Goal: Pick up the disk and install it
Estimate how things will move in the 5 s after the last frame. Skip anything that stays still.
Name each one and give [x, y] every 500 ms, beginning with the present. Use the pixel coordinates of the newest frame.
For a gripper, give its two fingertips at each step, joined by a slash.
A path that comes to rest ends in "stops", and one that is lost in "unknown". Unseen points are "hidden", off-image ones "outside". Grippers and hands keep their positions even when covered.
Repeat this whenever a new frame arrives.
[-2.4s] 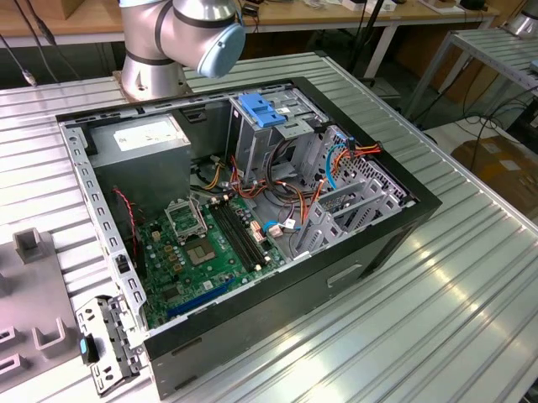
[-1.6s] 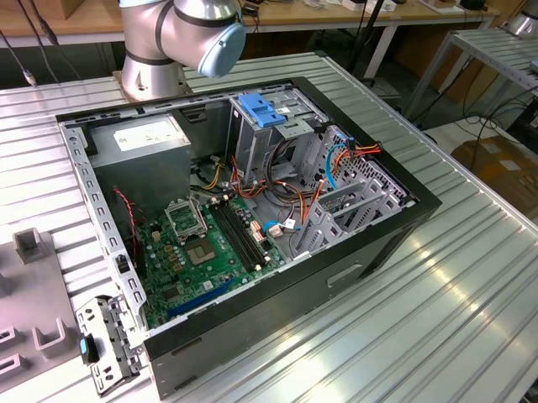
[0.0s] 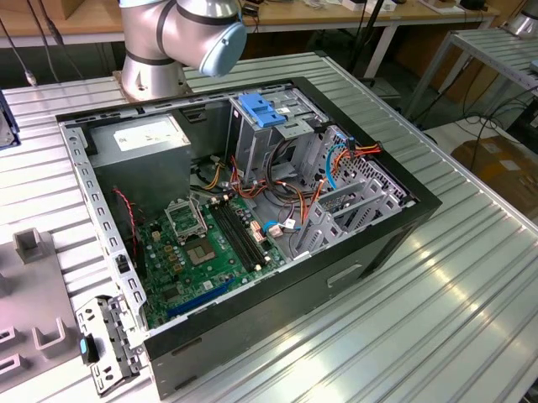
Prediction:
hard disk in blue caddy: [7, 124] [11, 112] [14, 102] [18, 92] [20, 87] [22, 86] [23, 86] [26, 83] [30, 80] [34, 77] [38, 76]

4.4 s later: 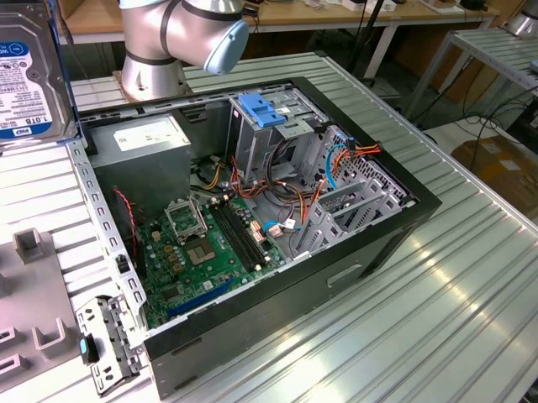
hard disk in blue caddy: [33, 77] [37, 76] [40, 75] [43, 74] [47, 73] [51, 72] [56, 71] [61, 71] [65, 72] [69, 73] [73, 74]
gripper: outside outside outside outside outside outside outside/[0, 54] [4, 38]/[8, 54] [13, 40]/[18, 56] [19, 42]/[24, 58] [26, 43]/[32, 59]

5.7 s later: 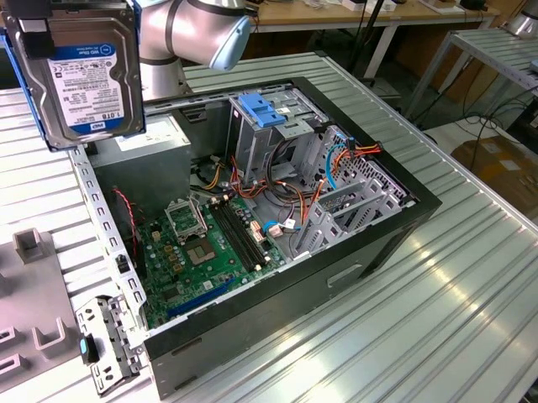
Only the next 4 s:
hard disk in blue caddy: [79, 75] [92, 74] [105, 72] [119, 71] [128, 74] [138, 76] [148, 79] [162, 78] [166, 77]
gripper: [38, 43]/[44, 58] [51, 42]/[57, 57] [63, 41]/[70, 56] [84, 40]/[91, 55] [94, 41]/[102, 56] [103, 46]/[112, 60] [116, 49]/[125, 64] [134, 49]/[143, 63] [136, 48]/[146, 63]

